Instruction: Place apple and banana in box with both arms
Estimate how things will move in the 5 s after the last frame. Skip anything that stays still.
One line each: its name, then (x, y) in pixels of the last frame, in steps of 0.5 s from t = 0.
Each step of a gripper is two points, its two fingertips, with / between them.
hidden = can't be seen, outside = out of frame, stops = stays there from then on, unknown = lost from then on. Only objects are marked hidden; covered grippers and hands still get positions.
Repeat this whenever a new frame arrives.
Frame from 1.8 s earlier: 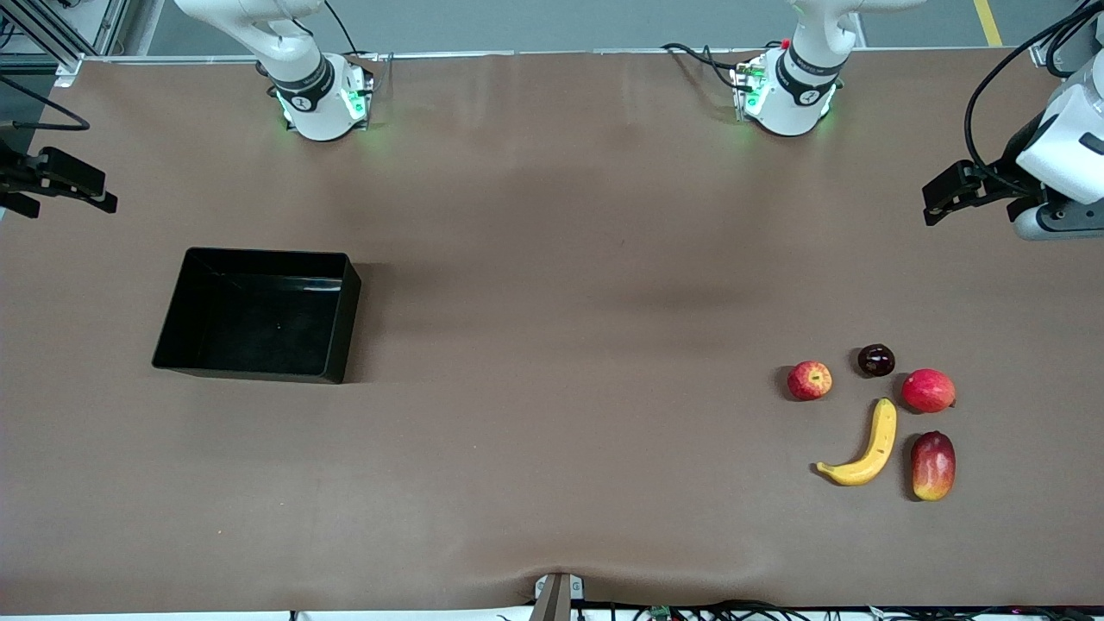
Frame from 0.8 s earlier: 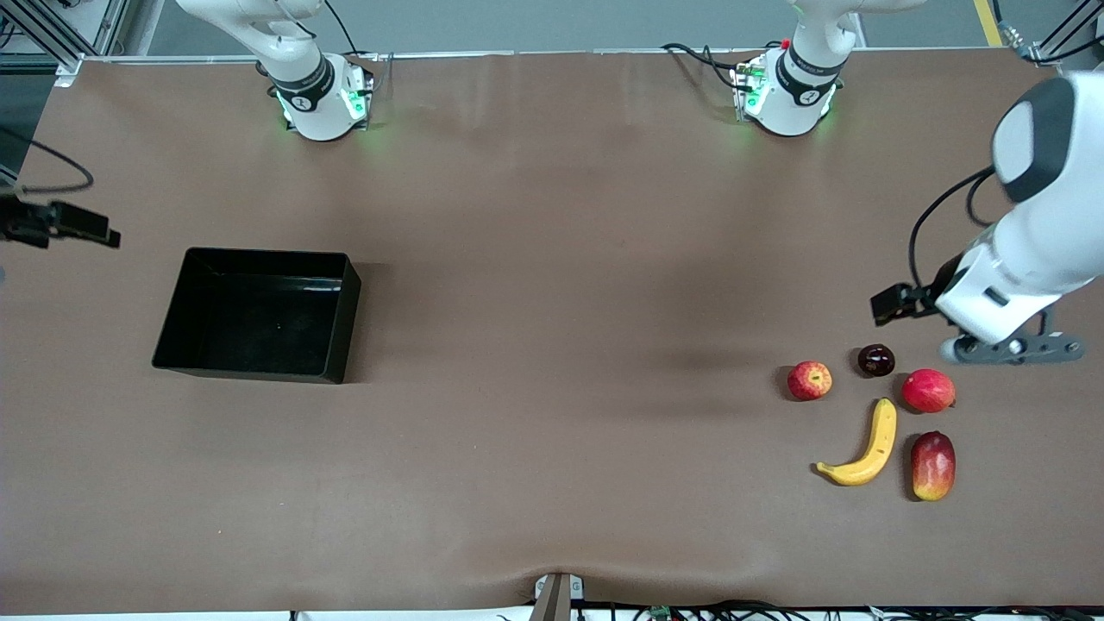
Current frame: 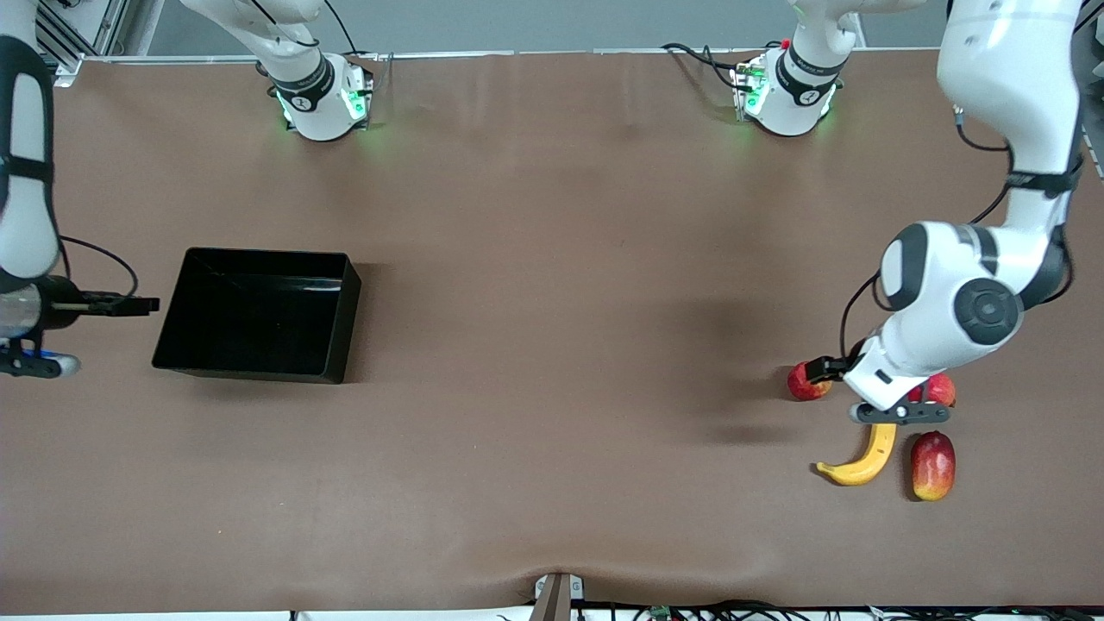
black box: (257, 316) (257, 316) (257, 316) (259, 312) (282, 307) (375, 308) (468, 310) (552, 311) (593, 317) (605, 319) (605, 319)
red apple: (809, 379) (809, 379) (809, 379) (811, 384) (812, 389) (812, 384) (811, 379) (810, 374) (808, 372) (766, 358) (707, 339)
robot's left gripper: (814, 380)/(865, 379) (792, 377)/(839, 377) (790, 379)/(834, 377) (794, 385)/(824, 384) (800, 399)/(831, 396) (796, 402)/(829, 398) (794, 381)/(830, 377) (793, 377)/(828, 372) (792, 376)/(826, 371) (773, 371)/(807, 366) (709, 353)/(742, 345)
robot's right gripper: (107, 298)/(157, 304) (142, 324)/(188, 326) (158, 316)/(192, 314) (183, 309)/(186, 308) (175, 303)/(177, 303) (230, 299)/(232, 299) (358, 301)/(360, 301) (476, 303)/(478, 303) (522, 309)/(527, 309) (445, 304)/(486, 306) (262, 307)/(320, 321)

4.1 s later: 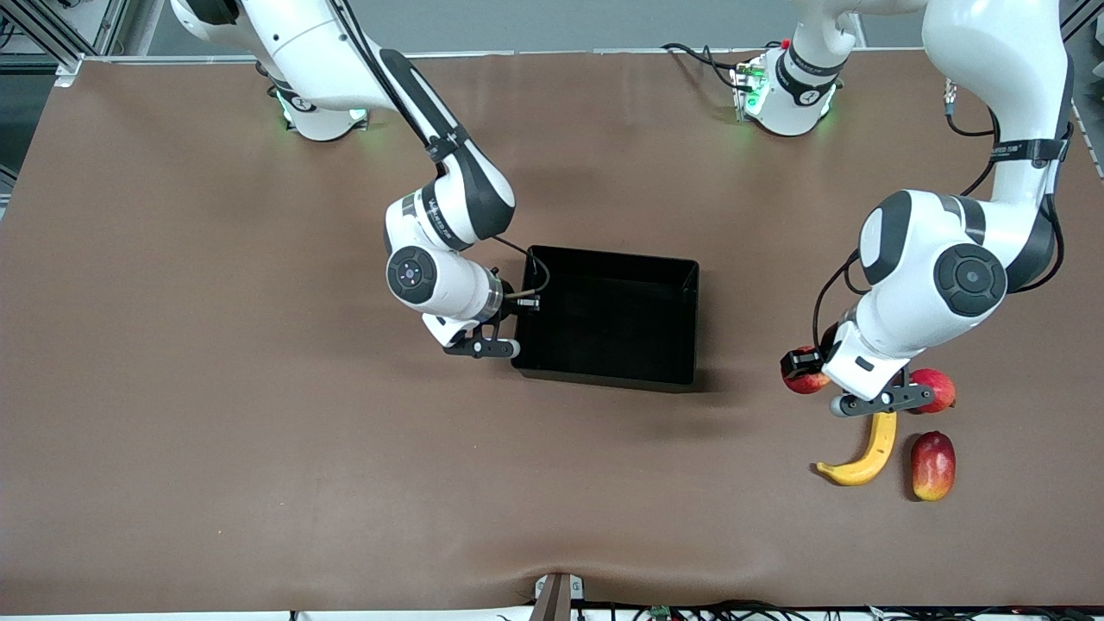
red apple: (807, 371) (749, 352) (690, 333) (645, 319) hidden hidden (635, 304) stops
robot's left gripper: (790, 375)/(825, 370) (755, 367)/(789, 361) (688, 345)/(721, 337) (630, 322)/(662, 314) (621, 310)/(649, 303) (617, 312)/(655, 303) (648, 341)/(698, 329) (767, 389)/(821, 386) (836, 424)/(890, 441) (844, 441)/(891, 471) (847, 446)/(890, 478)
robot's right gripper: (519, 309)/(532, 310) (382, 307)/(435, 311) (207, 303)/(266, 317) (41, 247)/(105, 263) (21, 260)/(85, 265) (20, 251)/(82, 252) (31, 259)/(95, 256) (28, 249)/(91, 248) (20, 251)/(86, 254) (4, 236)/(74, 239) (10, 236)/(81, 239)

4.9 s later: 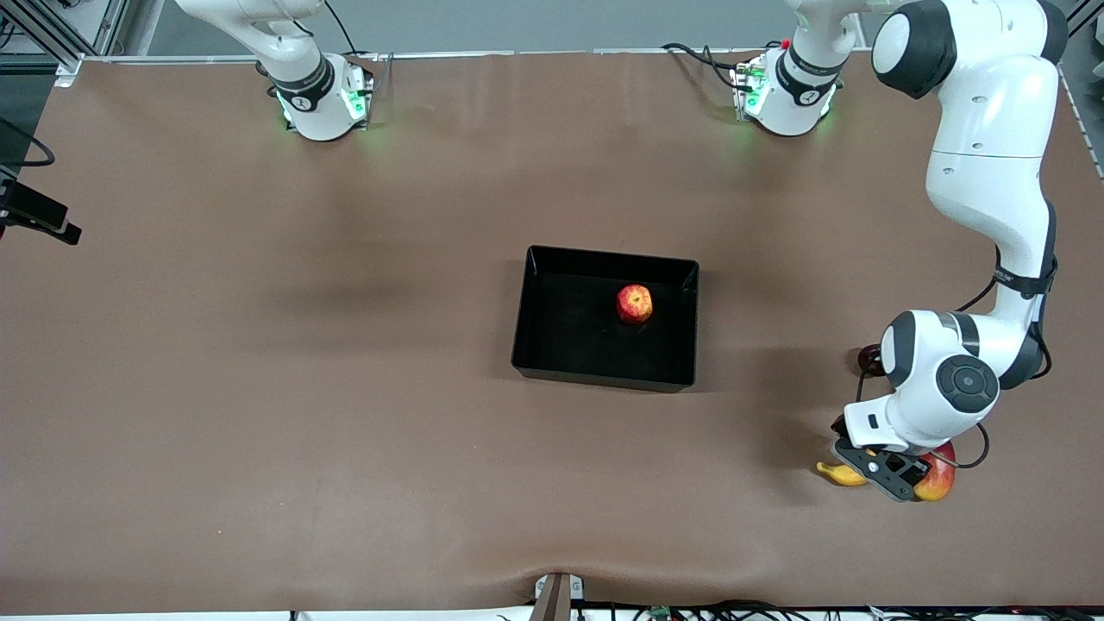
yellow banana: (868, 448) (870, 452) (873, 456) (871, 456) (831, 427) (784, 382) (695, 332) (625, 300) (586, 294) (573, 305) (573, 310)
robot's left gripper: (843, 443)/(887, 475) (857, 451)/(892, 477) (872, 464)/(890, 476) (865, 466)/(883, 480) (831, 437)/(852, 448) (783, 393)/(804, 400) (698, 342)/(719, 344) (630, 300)/(650, 302) (585, 294)/(603, 294) (575, 306)/(593, 306) (572, 312)/(589, 311)
robot's right gripper: (8, 236)/(79, 238) (15, 237)/(86, 239) (16, 234)/(87, 235) (28, 223)/(97, 224) (28, 224)/(97, 224) (28, 224)/(97, 224) (31, 220)/(100, 221) (19, 219)/(89, 220) stops

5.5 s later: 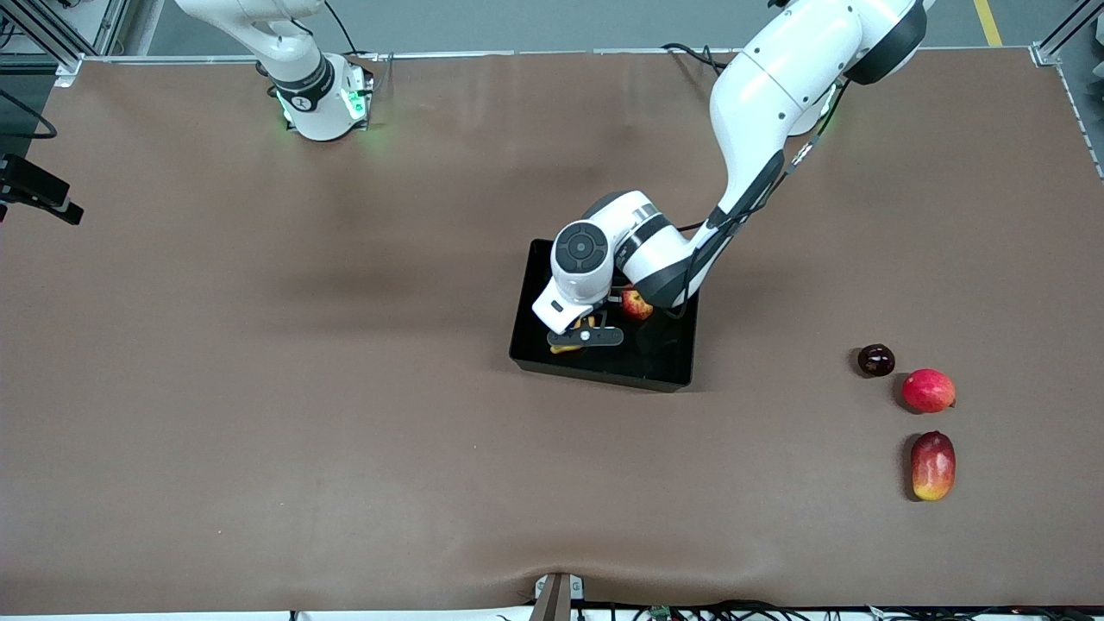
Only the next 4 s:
robot's left gripper: (576, 313)/(593, 313) (567, 323)/(611, 322) (653, 335)/(711, 329) (779, 344)/(844, 337) (845, 321)/(920, 318) (902, 266)/(984, 265) (914, 227)/(995, 227) (883, 221)/(957, 223) (886, 205)/(961, 206)

